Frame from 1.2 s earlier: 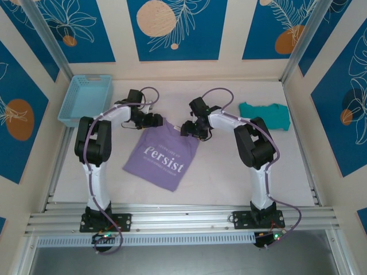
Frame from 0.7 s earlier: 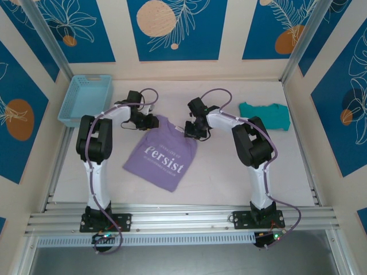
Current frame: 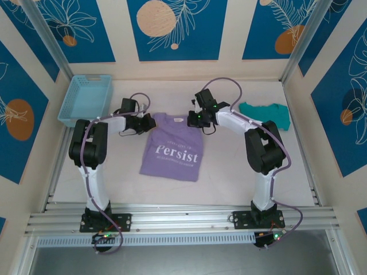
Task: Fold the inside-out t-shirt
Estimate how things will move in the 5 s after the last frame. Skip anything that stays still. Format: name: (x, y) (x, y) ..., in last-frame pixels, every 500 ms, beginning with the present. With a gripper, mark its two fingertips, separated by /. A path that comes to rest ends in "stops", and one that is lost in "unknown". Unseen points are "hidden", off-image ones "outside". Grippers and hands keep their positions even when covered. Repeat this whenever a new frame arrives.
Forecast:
purple t-shirt: (174, 147) (179, 96) (179, 110) (182, 139) (182, 142) (182, 138) (182, 133) (182, 133) (183, 133) (196, 125) (212, 117)
robot's left gripper: (156, 126)/(156, 126) (155, 82)/(156, 82) (154, 99)/(154, 99) (161, 142)/(161, 142) (160, 142)/(160, 142) (160, 134)/(161, 134) (153, 132)/(161, 130) (156, 133)/(162, 132) (159, 136)/(162, 136) (157, 136)/(164, 134) (149, 126)/(159, 124)
robot's right gripper: (190, 123)/(190, 123) (194, 77)/(195, 77) (189, 91)/(189, 90) (193, 140)/(194, 139) (197, 141)/(198, 141) (198, 130)/(201, 130) (203, 123)/(216, 123) (198, 132)/(210, 135) (197, 131)/(204, 134) (200, 130)/(201, 130) (227, 105)/(229, 105)

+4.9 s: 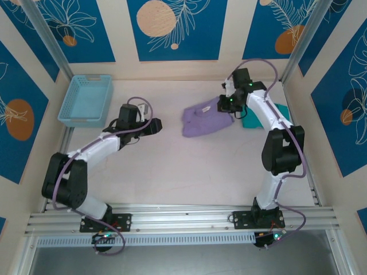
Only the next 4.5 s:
purple t-shirt: (208, 117) (229, 115) (251, 113) (265, 113) (267, 116) stops
robot's left gripper: (151, 126)/(160, 124) (147, 127)/(157, 125) (147, 128)/(157, 127) (148, 132)/(158, 130) (142, 131)/(154, 130) (110, 135)/(131, 132) (103, 136)/(123, 134) (106, 131)/(126, 131) stops
robot's right gripper: (219, 109)/(221, 109) (248, 91)/(249, 91) (264, 91)/(266, 91) (279, 105)/(287, 105) (276, 96)/(294, 96) (221, 123)/(242, 119) (234, 135)/(254, 134) (233, 130)/(252, 130) stops

